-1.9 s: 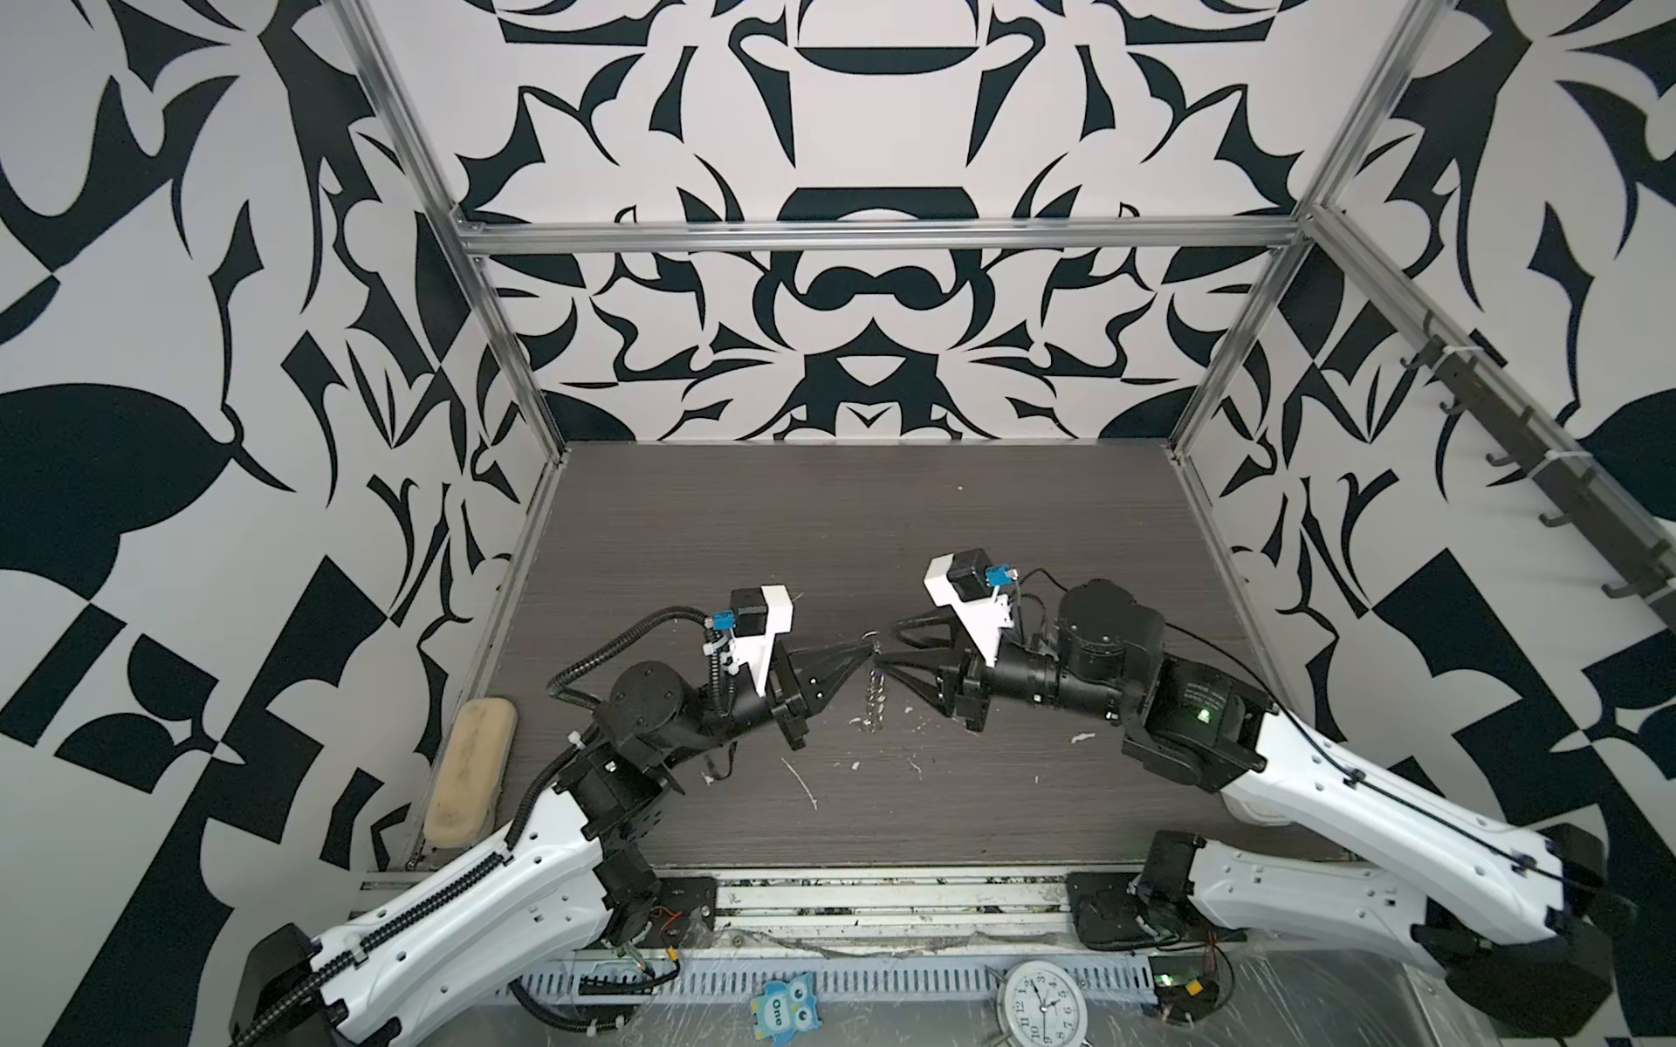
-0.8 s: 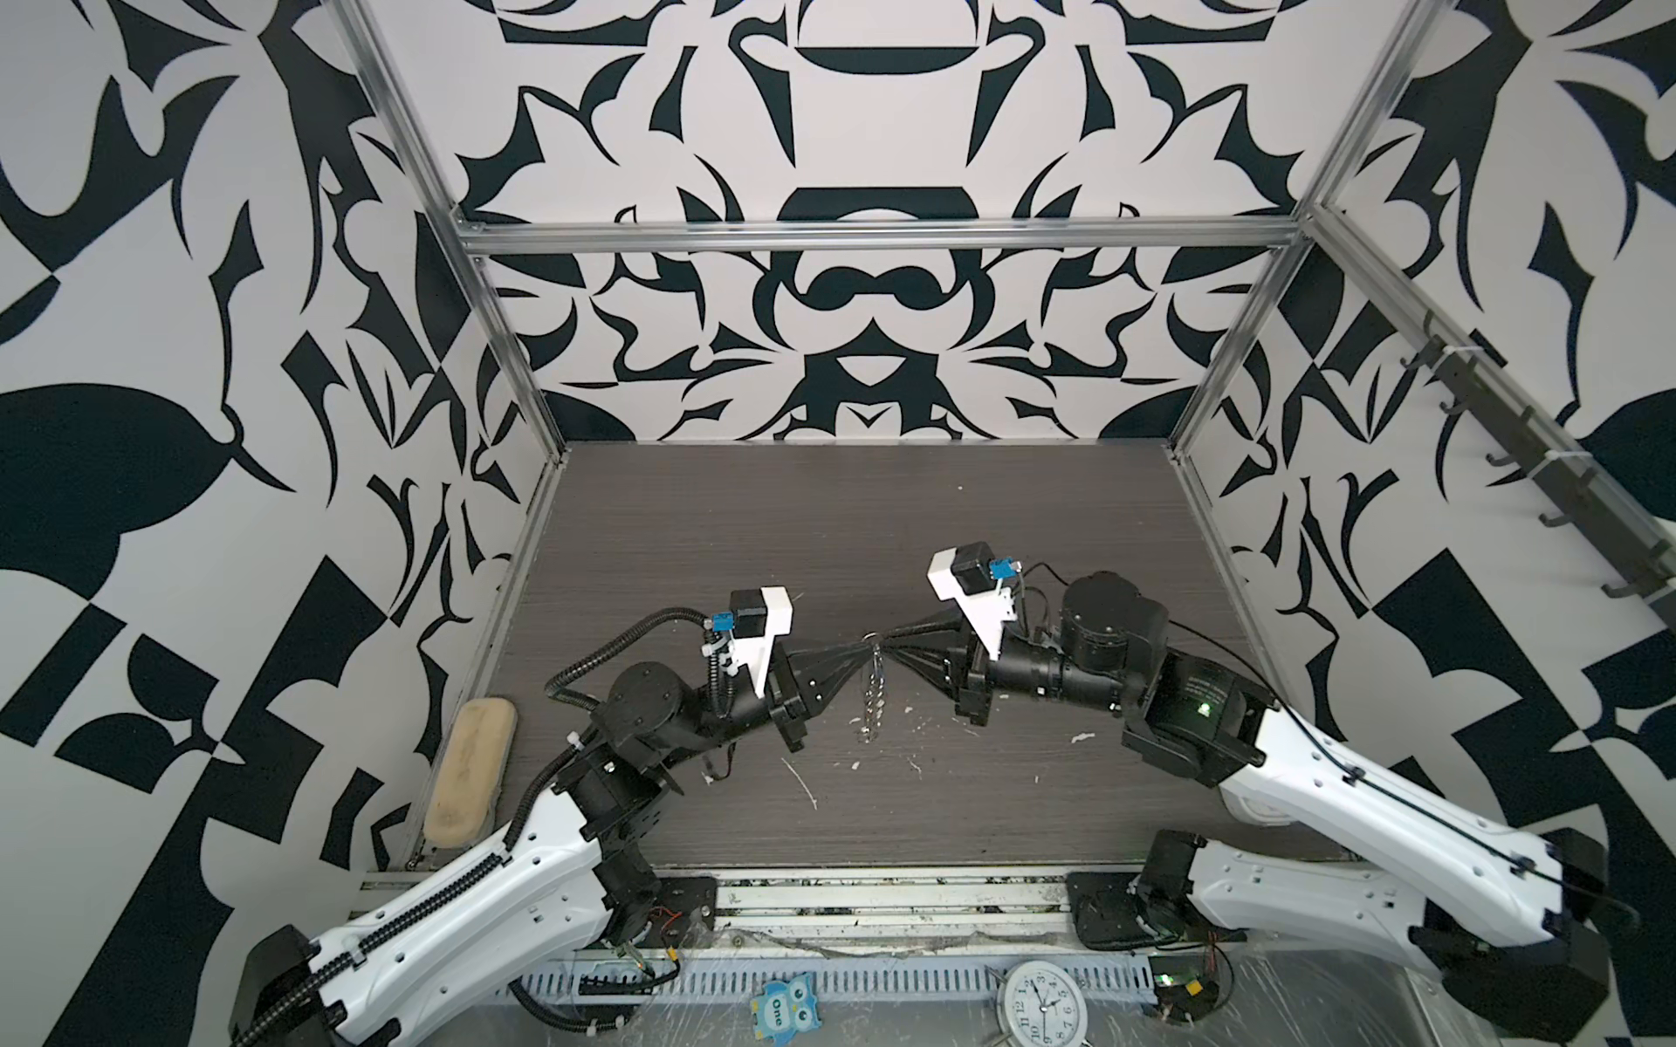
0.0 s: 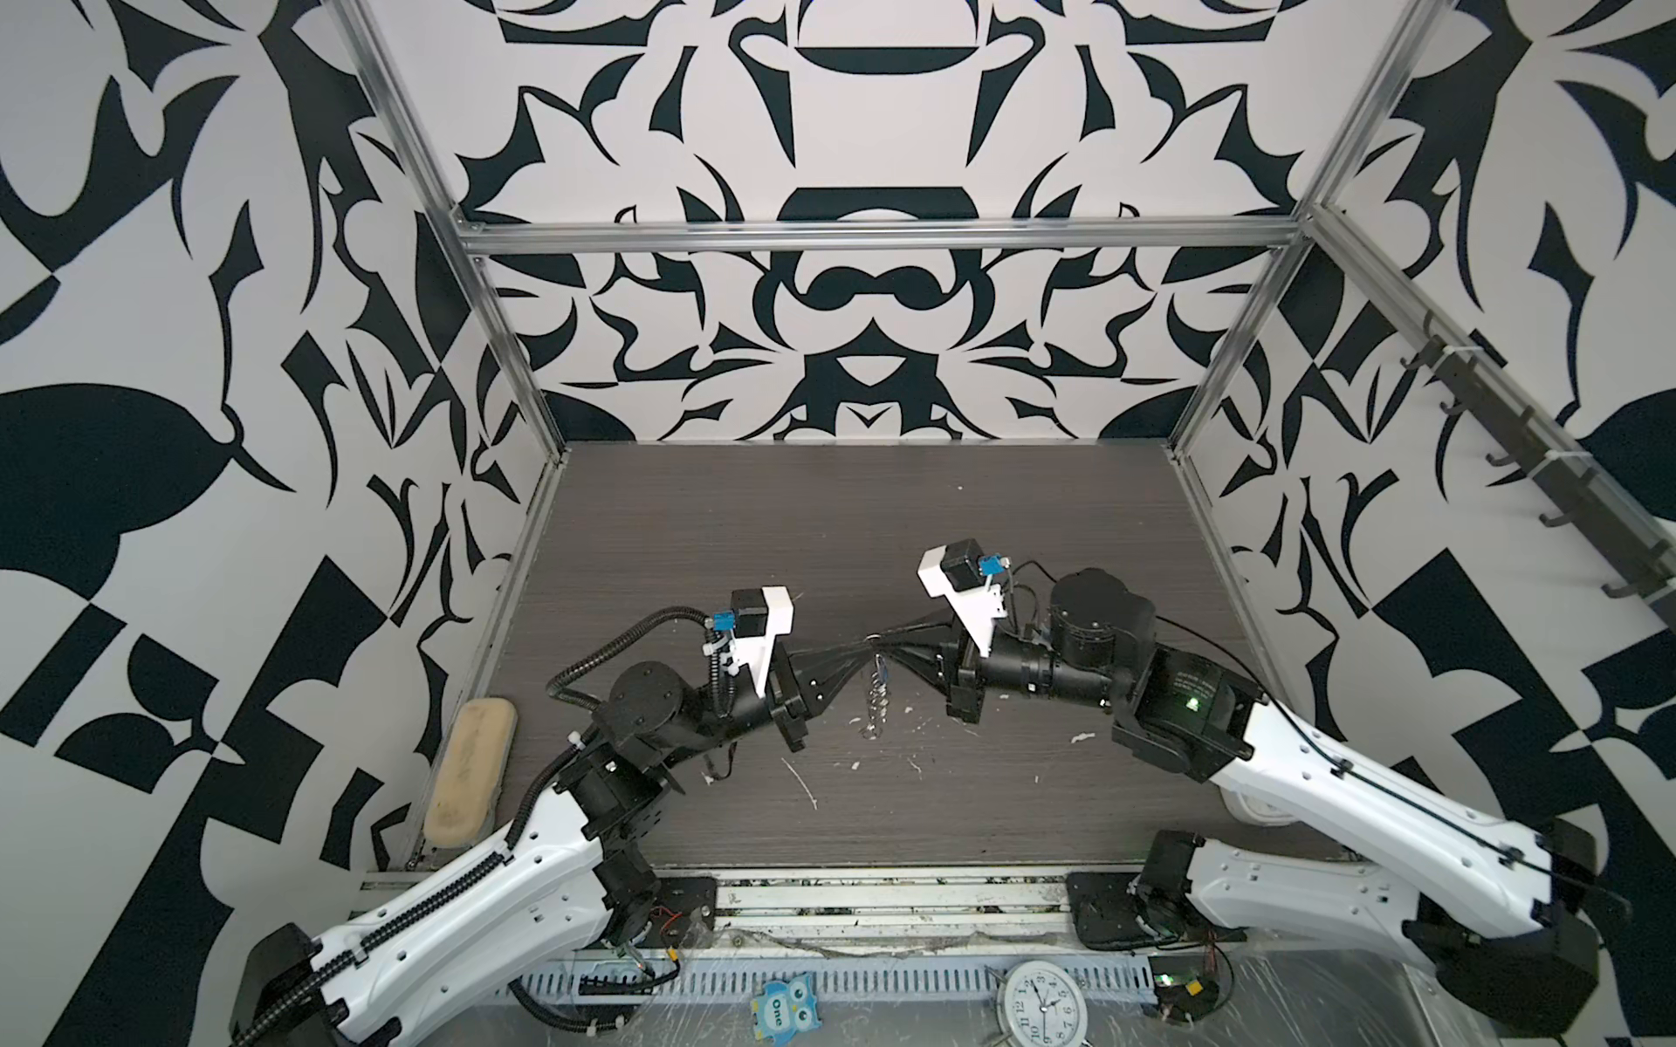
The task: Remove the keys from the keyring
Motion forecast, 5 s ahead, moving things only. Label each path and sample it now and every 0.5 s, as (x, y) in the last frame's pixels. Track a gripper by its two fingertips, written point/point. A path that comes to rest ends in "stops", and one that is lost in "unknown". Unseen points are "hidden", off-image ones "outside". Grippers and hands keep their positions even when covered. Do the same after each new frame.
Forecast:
metal keyring with keys: (875, 686) (880, 681) (885, 692) (888, 702) (888, 708) (890, 717) (890, 717) (888, 705) (886, 692) stops
robot's left gripper: (872, 649)/(872, 649) (844, 637)/(858, 659) (868, 642)/(877, 660) (885, 657)/(889, 667) (892, 670)/(893, 672) (895, 677)/(895, 678) (891, 664)/(891, 664) (881, 633)/(881, 633) (882, 632)/(882, 632) (890, 641)/(890, 641) (900, 643)/(900, 644)
robot's right gripper: (875, 645)/(876, 642) (881, 636)/(882, 635) (891, 659)/(892, 658) (897, 669)/(897, 668) (899, 673)/(899, 672) (900, 680)/(900, 679) (877, 677)/(887, 648) (909, 643)/(926, 615) (888, 652)/(905, 625) (896, 666)/(912, 639) (901, 665)/(919, 641)

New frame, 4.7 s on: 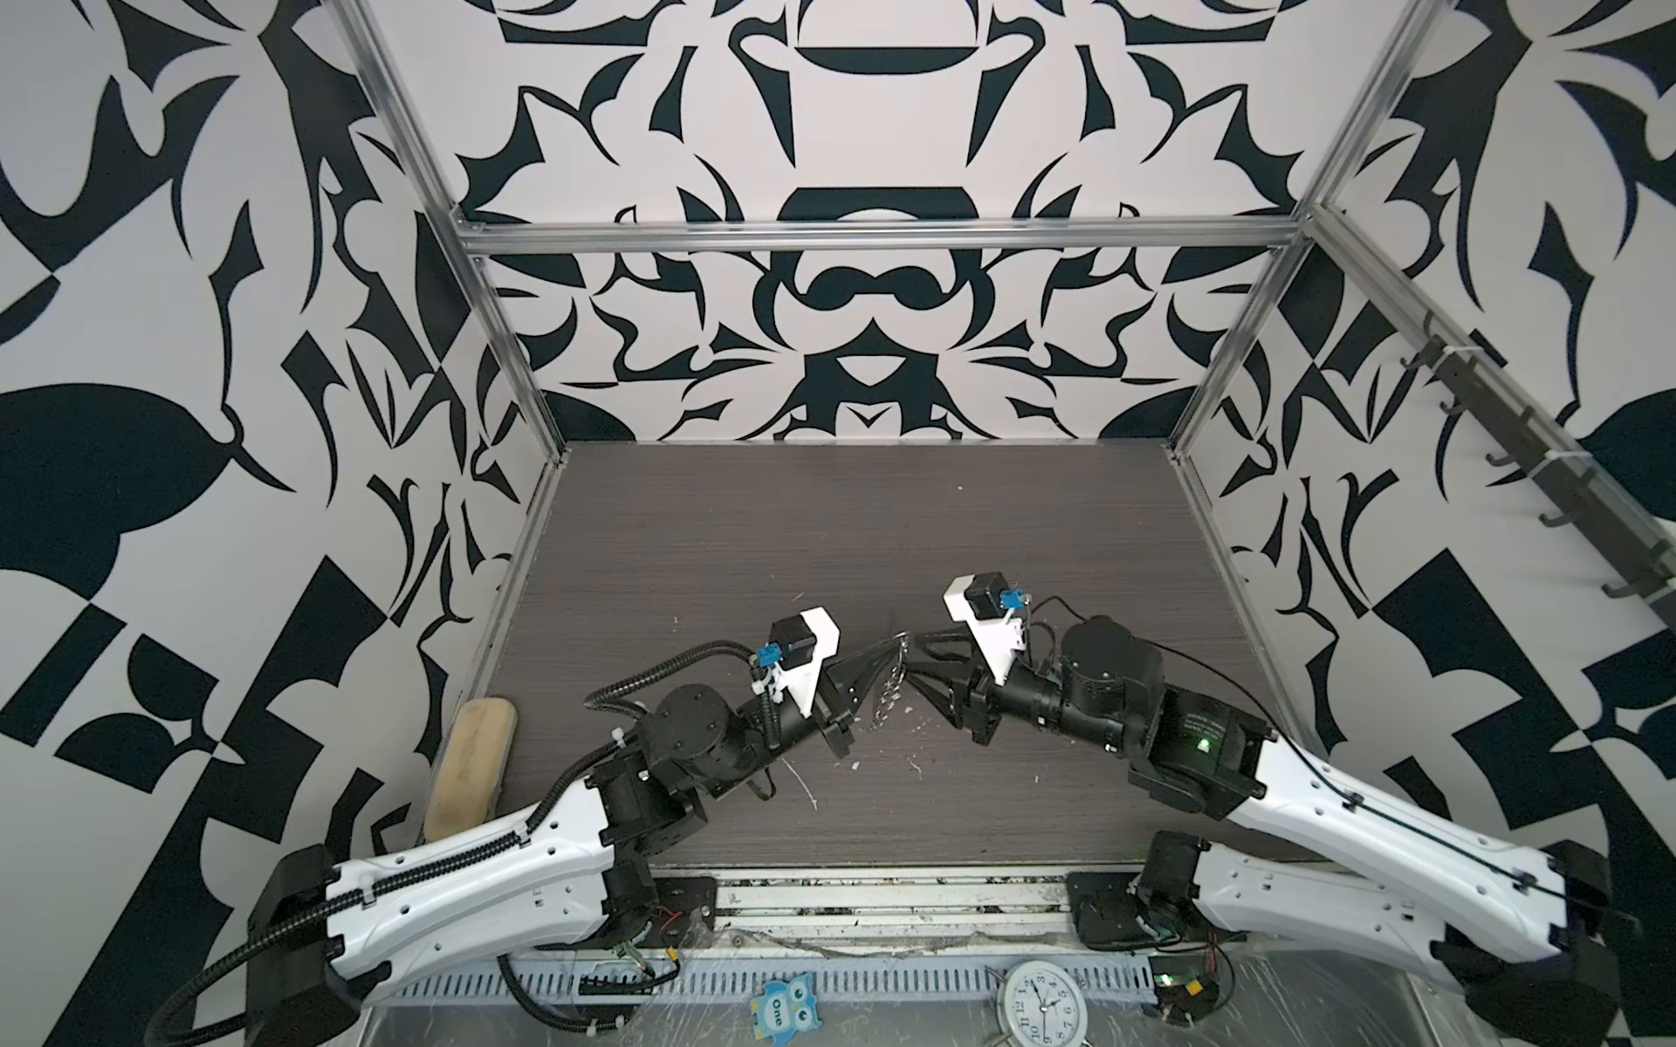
metal keyring with keys: (888, 681) (896, 681) (906, 683) (896, 698) (890, 703) (882, 709) (877, 723) stops
robot's left gripper: (897, 643)/(897, 643) (899, 641)/(899, 641) (898, 643)/(898, 643) (886, 663)/(886, 664) (885, 670)/(885, 671) (882, 675)/(882, 676) (882, 683)/(883, 683) (880, 686)/(880, 686) (877, 681)/(883, 693) (854, 668)/(868, 693) (885, 690)/(889, 699)
robot's right gripper: (898, 667)/(916, 642) (901, 663)/(919, 639) (918, 658)/(937, 634) (918, 670)/(937, 642) (885, 698)/(900, 663) (904, 693)/(919, 659) (895, 674)/(907, 645) (890, 691)/(896, 670) (895, 686)/(895, 685) stops

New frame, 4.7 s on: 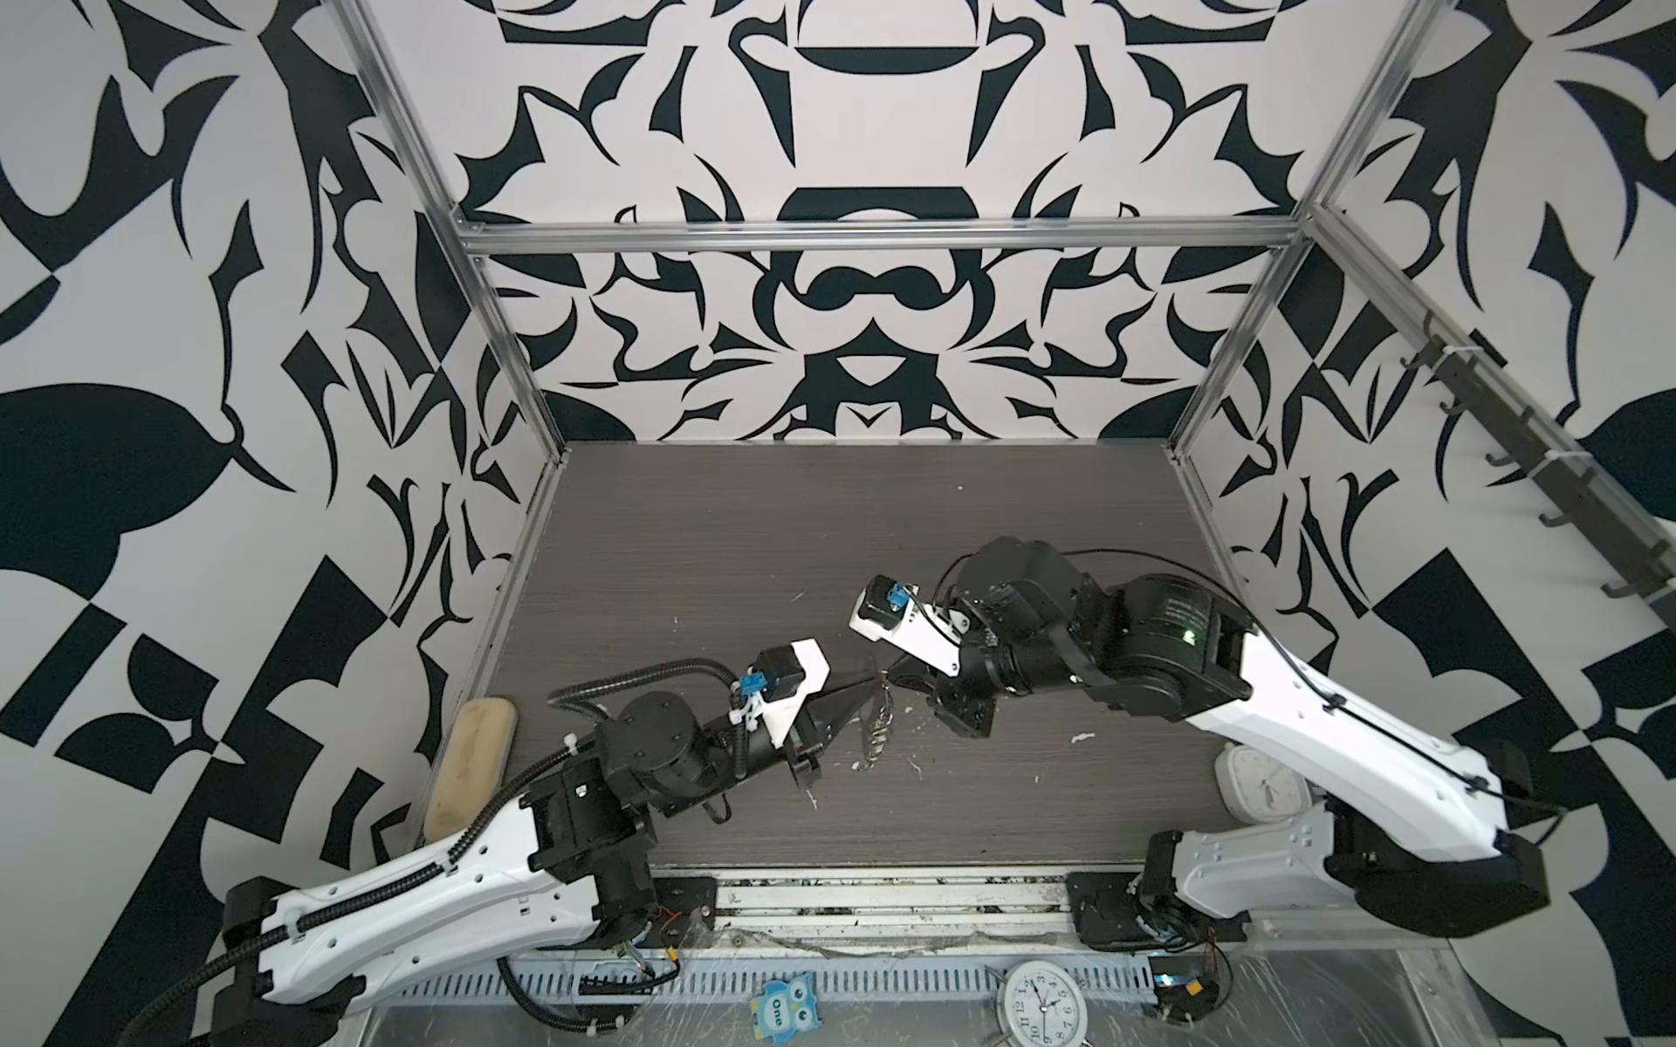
robot's right gripper: (891, 679)/(892, 678) (903, 675)/(903, 674) (901, 688)/(901, 687) (901, 688)/(901, 687) (898, 679)/(898, 678) (904, 687)/(904, 686) (905, 691)/(905, 690) (904, 694)/(904, 693) (907, 693)/(913, 673) (912, 671)/(927, 632) (892, 672)/(903, 638)

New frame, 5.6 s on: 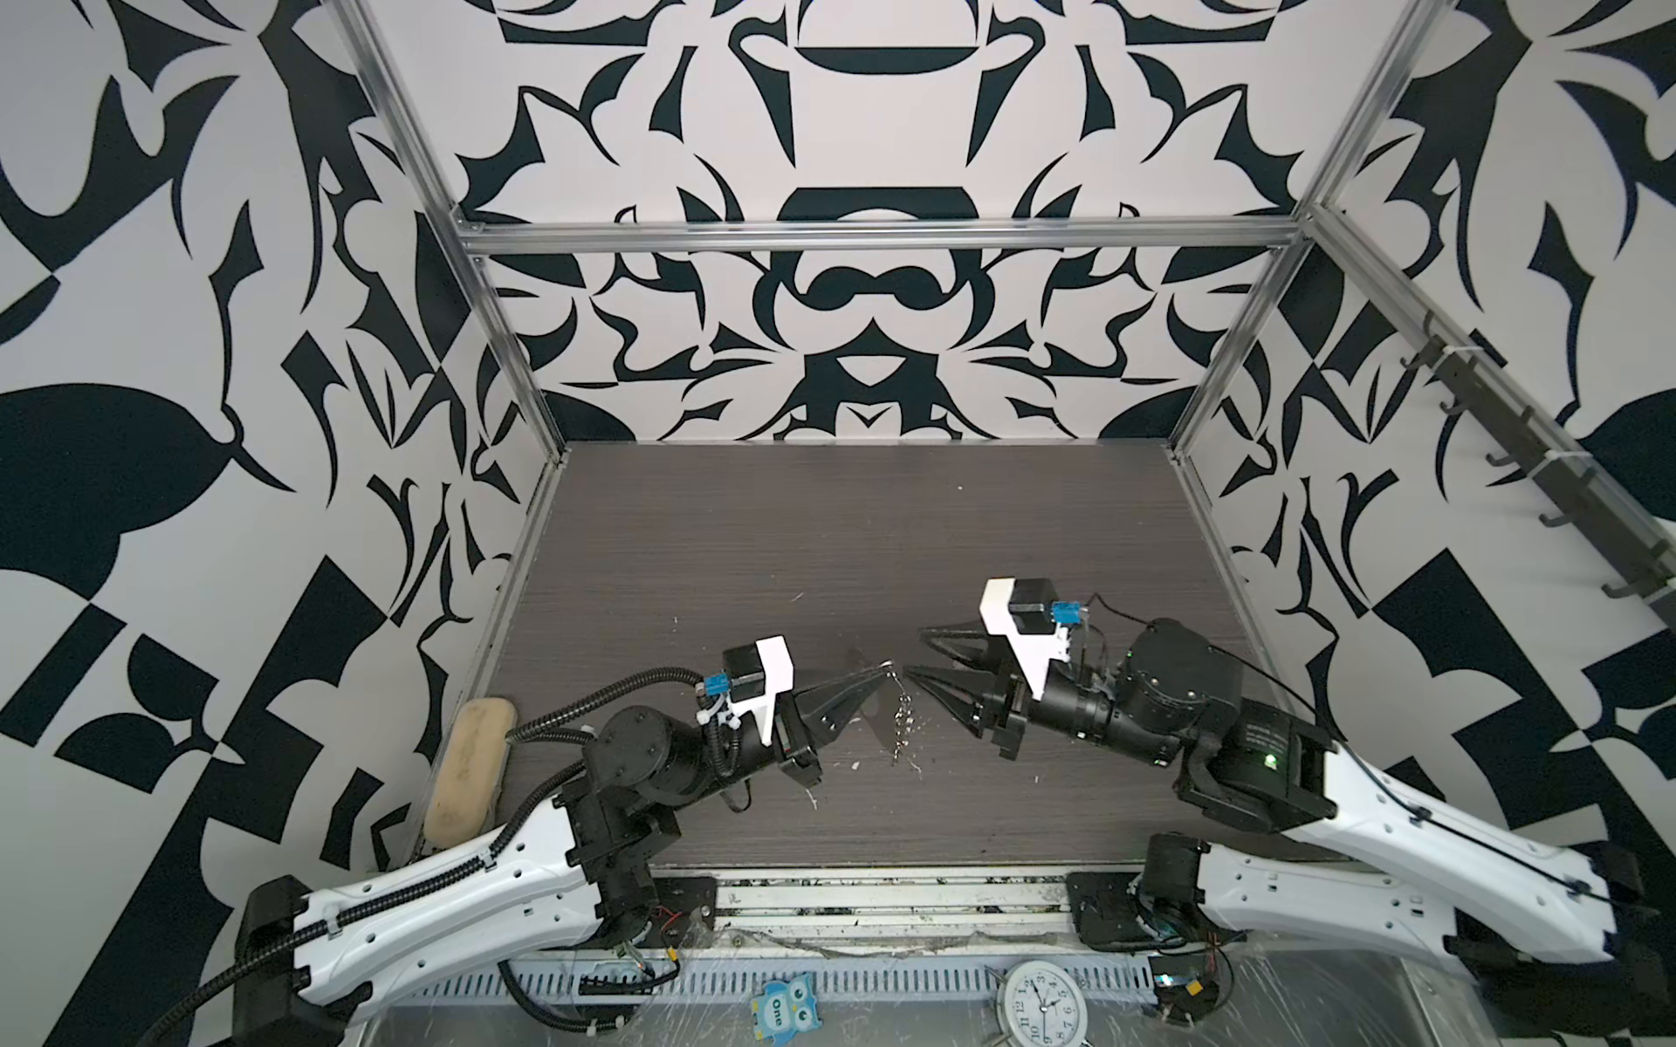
metal keyring with keys: (896, 712) (888, 722) (883, 712) (893, 708) (905, 728) (911, 755) stops
robot's left gripper: (883, 670)/(884, 671) (885, 673)/(885, 673) (884, 674)/(885, 674) (867, 659)/(879, 684) (898, 681)/(907, 702) (906, 691)/(912, 709) (918, 710)/(919, 715) (923, 709)/(927, 728) (925, 706)/(929, 725) stops
robot's right gripper: (902, 670)/(915, 637) (889, 682)/(893, 664) (894, 673)/(894, 672) (908, 657)/(909, 656) (918, 691)/(918, 690) (927, 708)/(927, 707) (932, 713)/(932, 712) (936, 719)/(936, 718) (938, 720)/(938, 719) (932, 716)/(932, 715) (929, 720)/(931, 707)

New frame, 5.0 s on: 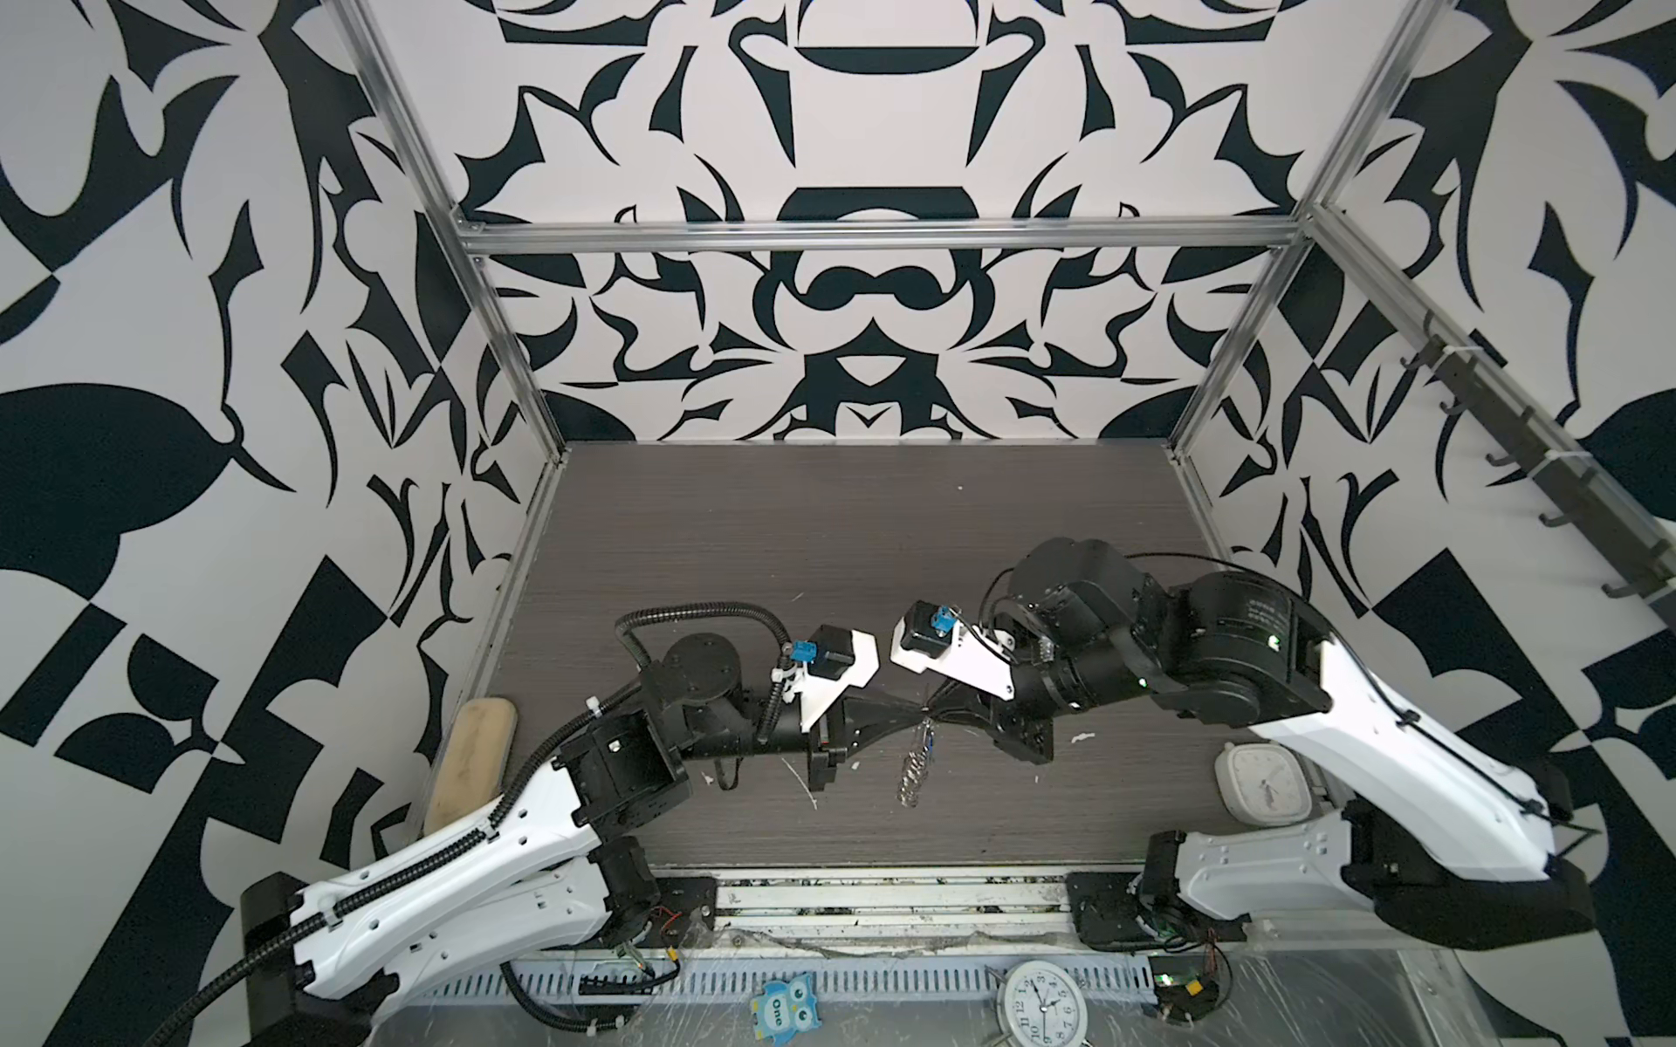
metal keyring with keys: (917, 759) (906, 701) (890, 681) (883, 699) (879, 716) (876, 720) (872, 722) (892, 713) (881, 712) stops
robot's left gripper: (922, 714)/(922, 714) (898, 666)/(898, 666) (883, 642)/(883, 643) (878, 652)/(878, 653) (883, 677)/(883, 678) (884, 681)/(885, 682) (884, 681)/(884, 681) (877, 673)/(877, 673) stops
robot's right gripper: (929, 720)/(931, 707) (938, 693)/(952, 654) (928, 674)/(949, 640) (913, 691)/(933, 654) (893, 717)/(908, 672) (893, 704)/(908, 665) (887, 700)/(903, 660) (889, 688)/(893, 678) (895, 685)/(896, 684) (898, 689)/(899, 688) (880, 708)/(898, 660)

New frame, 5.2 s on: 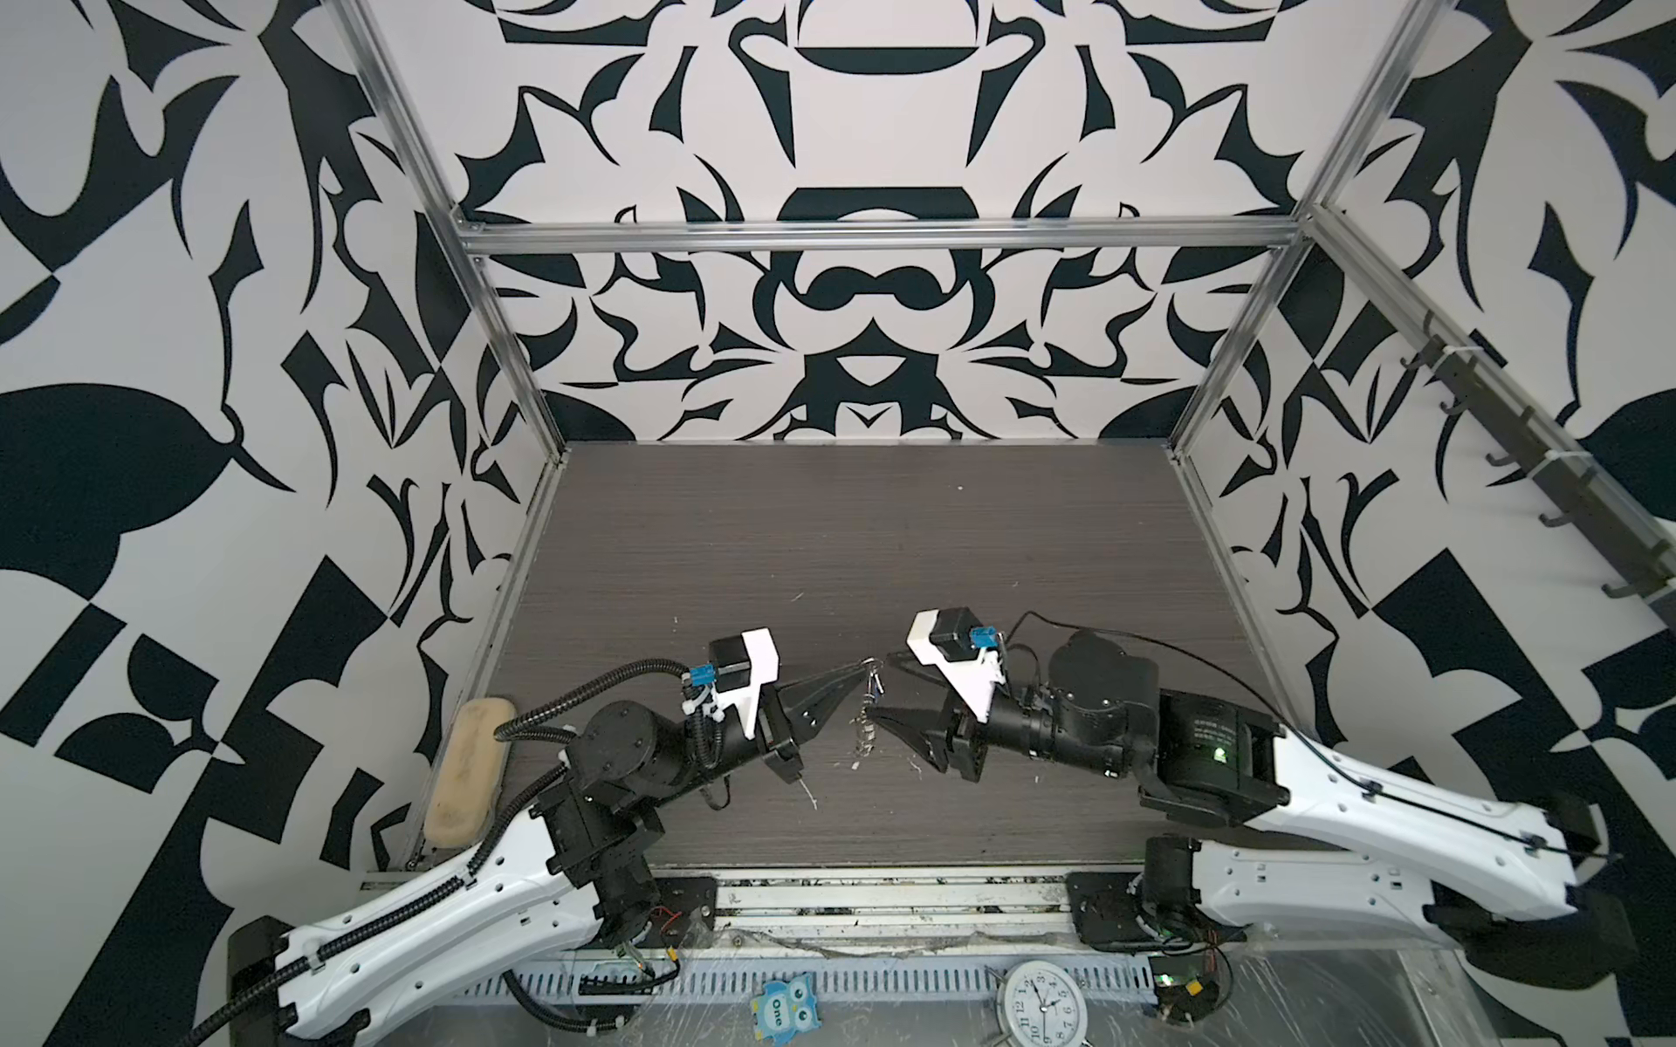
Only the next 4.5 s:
robot's left gripper: (865, 668)/(865, 668) (861, 667)/(861, 667) (861, 667)/(861, 668) (862, 667)/(862, 667) (859, 667)/(859, 668) (859, 676)/(860, 677) (862, 684)/(862, 685) (864, 690)/(864, 690) (859, 700)/(859, 700) (858, 707)/(858, 707)
robot's right gripper: (867, 710)/(888, 661) (886, 703)/(907, 654) (863, 700)/(886, 653) (858, 696)/(876, 660) (872, 677)/(874, 674) (880, 681)/(881, 678) (882, 683)/(884, 680) (885, 675)/(886, 672) (882, 680)/(884, 676) (882, 688)/(883, 685)

